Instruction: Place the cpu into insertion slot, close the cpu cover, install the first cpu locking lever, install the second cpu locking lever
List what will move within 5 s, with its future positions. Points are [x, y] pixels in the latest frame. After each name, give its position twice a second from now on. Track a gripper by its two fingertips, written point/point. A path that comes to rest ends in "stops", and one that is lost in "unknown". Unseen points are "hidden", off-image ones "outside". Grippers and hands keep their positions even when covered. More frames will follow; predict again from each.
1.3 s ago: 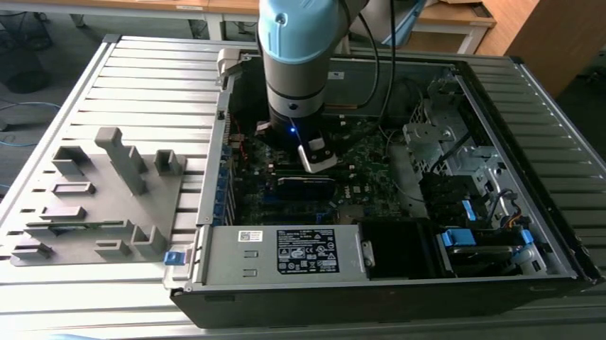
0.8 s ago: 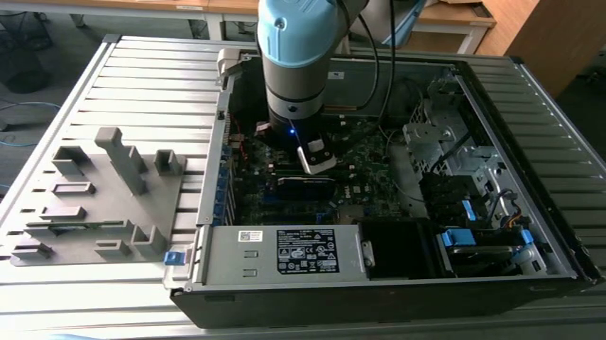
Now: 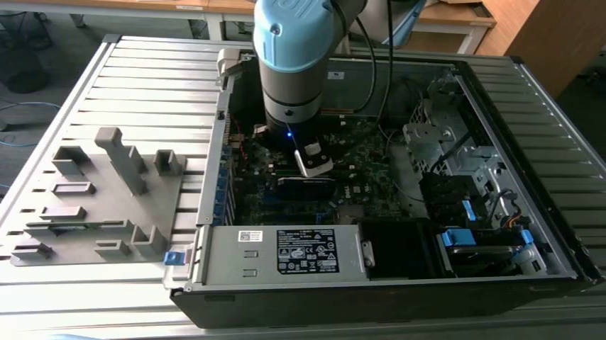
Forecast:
gripper: [297, 158]/[296, 158] [296, 159]/[296, 158] [296, 159]/[296, 159] [297, 157]/[296, 157] [297, 154]/[296, 154] [297, 149]/[297, 149] [297, 150]/[297, 150] [299, 153]/[299, 153] [306, 152]/[306, 152] [312, 150]/[312, 150] [315, 146]/[315, 146]

